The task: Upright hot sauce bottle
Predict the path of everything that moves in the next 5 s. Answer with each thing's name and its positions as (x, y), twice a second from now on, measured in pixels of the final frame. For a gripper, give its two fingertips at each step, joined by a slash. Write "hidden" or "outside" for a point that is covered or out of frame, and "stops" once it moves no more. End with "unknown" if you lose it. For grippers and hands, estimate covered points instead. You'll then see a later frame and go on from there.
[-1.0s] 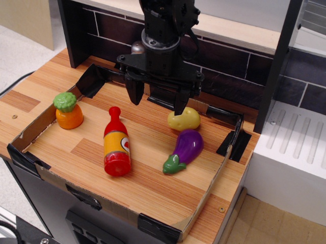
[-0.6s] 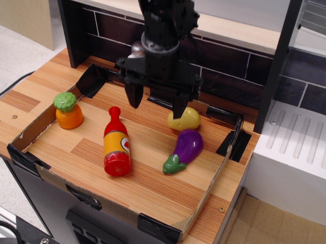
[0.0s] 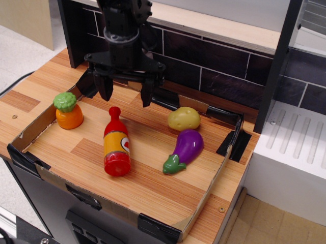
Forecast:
red hot sauce bottle with yellow label: (117, 144) (117, 144) (116, 145) (115, 143) (110, 134) (117, 110) (119, 99) (121, 92) (123, 88) (126, 85) (127, 89)
black robot gripper: (106, 101)/(146, 107) (95, 115)/(132, 119) (102, 122)/(130, 124) (108, 124)/(128, 126) (110, 112)/(127, 115) (116, 87)/(135, 91) (115, 74)/(134, 77) (114, 62)/(134, 65) (115, 54)/(134, 57) (119, 50)/(137, 54) (120, 53)/(138, 57)

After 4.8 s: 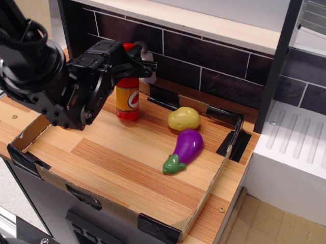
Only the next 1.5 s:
red hot sauce bottle with yellow label: (127, 87) (127, 91) (128, 95) (128, 99)
black robot gripper: (120, 52)/(139, 55) (119, 56)/(138, 60) (119, 60)/(138, 64) (119, 64)/(138, 68)

